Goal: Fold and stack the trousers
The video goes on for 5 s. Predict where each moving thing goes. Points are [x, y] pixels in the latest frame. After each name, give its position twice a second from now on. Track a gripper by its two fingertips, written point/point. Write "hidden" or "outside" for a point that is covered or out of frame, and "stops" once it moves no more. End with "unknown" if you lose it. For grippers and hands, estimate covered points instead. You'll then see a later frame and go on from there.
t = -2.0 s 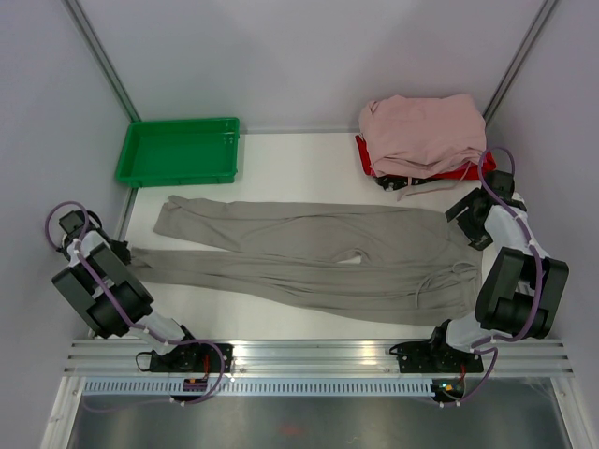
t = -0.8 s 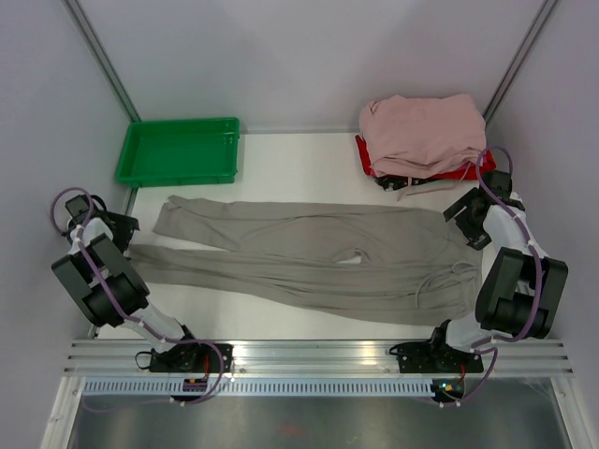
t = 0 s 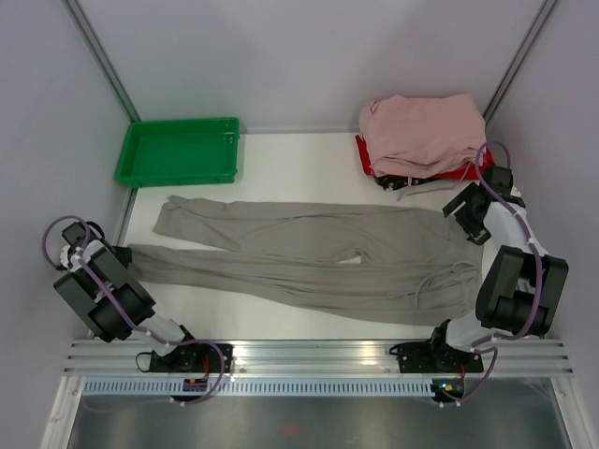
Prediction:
grey trousers: [335, 258] [335, 258] [334, 259] [332, 262] [331, 263] [331, 263] [331, 263] [331, 263] [332, 265] [333, 273] [334, 275]
robot's left gripper: [125, 283]/[129, 263] [125, 279]/[125, 279] [120, 299]/[120, 299] [113, 329]/[113, 329] [112, 329]/[112, 329] [112, 330]/[112, 330] [112, 329]/[112, 329] [114, 329]/[114, 329] [115, 330]/[115, 330] [109, 338]/[109, 338] [111, 317]/[113, 314]
robot's right gripper: [448, 217]/[468, 237] [449, 216]/[469, 237] [457, 219]/[477, 243] [462, 254]/[478, 283] [467, 282]/[477, 312] [467, 291]/[477, 320] [484, 280]/[491, 312] [469, 299]/[481, 323] [481, 312]/[481, 312] [516, 330]/[516, 330] [516, 316]/[519, 321]

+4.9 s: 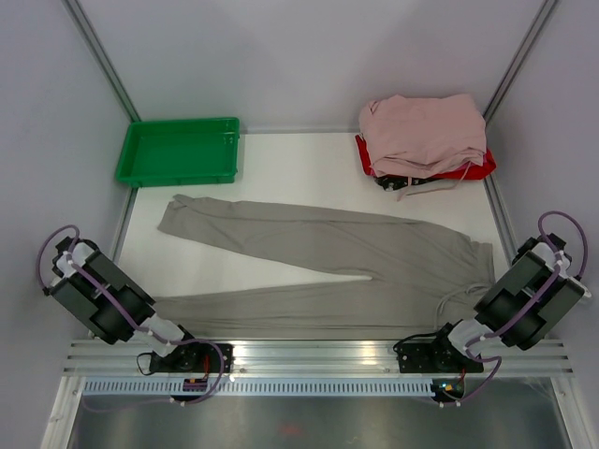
robot's left gripper: [111, 324]/[111, 324] [100, 313]/[112, 290] [132, 272]/[144, 247] [142, 275]/[154, 248] [148, 273]/[161, 248] [150, 272]/[164, 246] [166, 287]/[175, 265] [170, 311]/[173, 292] [169, 300]/[169, 300] [163, 272]/[163, 272] [144, 287]/[154, 258]
robot's right gripper: [519, 325]/[519, 325] [514, 276]/[523, 304] [502, 232]/[517, 261] [490, 200]/[507, 227] [470, 193]/[489, 218] [469, 193]/[488, 218] [471, 202]/[489, 229] [469, 196]/[487, 223] stops

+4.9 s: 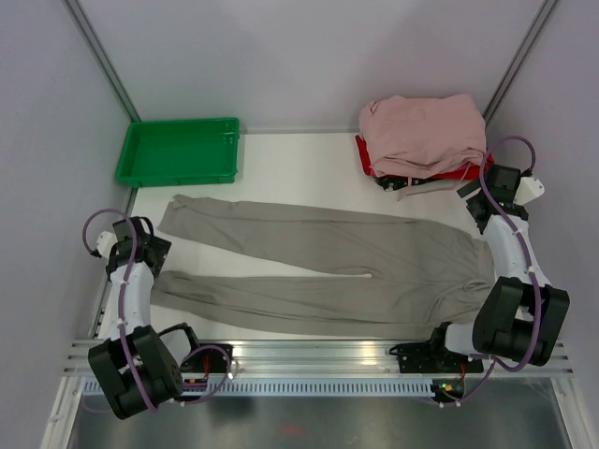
robot's left gripper: [150, 282]/[162, 253] [150, 301]/[155, 286] [141, 302]/[142, 297] [137, 295]/[137, 295] [128, 314]/[128, 314] [128, 343]/[124, 324] [122, 242]/[135, 217] [152, 213]/[168, 195] [145, 208]/[163, 191] stops
robot's right gripper: [468, 196]/[487, 222] [466, 200]/[484, 226] [464, 200]/[482, 226] [464, 198]/[482, 224] [463, 199]/[481, 224] [465, 202]/[483, 228] [461, 206]/[482, 231] [462, 227]/[485, 249] [467, 229]/[483, 249] [474, 221]/[487, 243] [476, 221]/[487, 240]

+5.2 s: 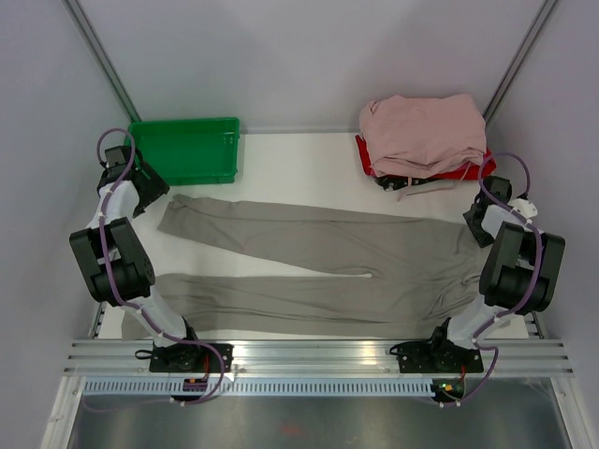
robot's left gripper: [145, 209]/[165, 193] [153, 200]/[172, 185] [173, 206]/[189, 192] [176, 203]/[185, 193] [179, 199]/[183, 194] [181, 197]/[184, 194] [179, 201]/[182, 197] [178, 203]/[182, 199] [180, 201]/[180, 201] [178, 204]/[183, 198] [181, 204]/[187, 197]
robot's right gripper: [474, 225]/[483, 242] [478, 226]/[478, 226] [473, 208]/[476, 212] [474, 214]/[478, 220] stops

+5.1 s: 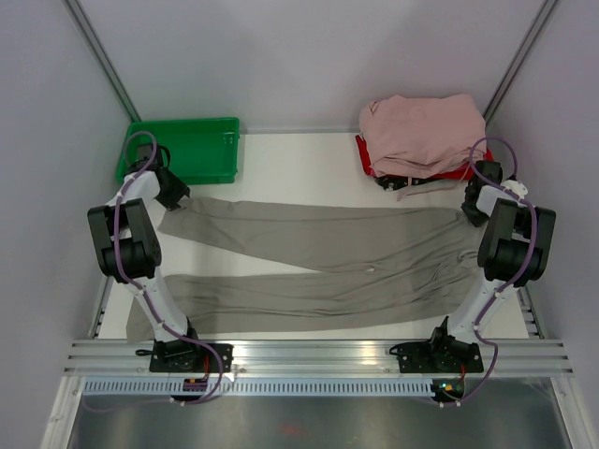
green plastic tray: [179, 152] [179, 152] [179, 152] [179, 152] [179, 152] [179, 152] [179, 152] [175, 163] stops
robot's left gripper: [180, 205]/[188, 197] [177, 209]/[187, 196] [168, 208]/[182, 189] [182, 220]/[190, 201] [181, 213]/[187, 200] [177, 197]/[177, 197] [169, 173]/[169, 173] [156, 185]/[172, 167] [158, 203]/[172, 185] [188, 232]/[188, 232] [183, 239]/[183, 239]
robot's right gripper: [473, 218]/[478, 224] [473, 218]/[478, 224] [473, 218]/[478, 224] [473, 218]/[477, 224] [474, 218]/[478, 225] [474, 219]/[478, 225] [473, 218]/[478, 225] [469, 199]/[482, 212] [455, 175]/[471, 186] [442, 201]/[457, 213] [442, 202]/[458, 214]

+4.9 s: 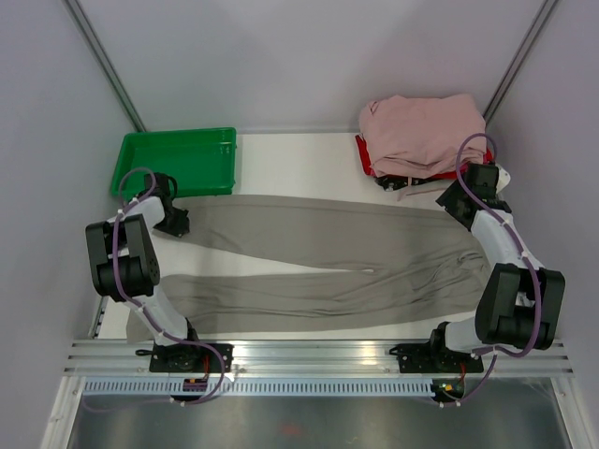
robot's left gripper: [187, 232]/[187, 232] [179, 259]/[179, 259] [162, 241]/[162, 240] [163, 230]/[171, 216] [153, 248]/[158, 233] [153, 242]/[156, 232] [152, 246]/[155, 236] [152, 242]/[154, 235] [151, 240]/[153, 234] [152, 238]/[153, 233] [153, 235]/[153, 235]
robot's right gripper: [442, 202]/[457, 214] [442, 204]/[458, 216] [445, 211]/[464, 225] [451, 207]/[467, 221] stops

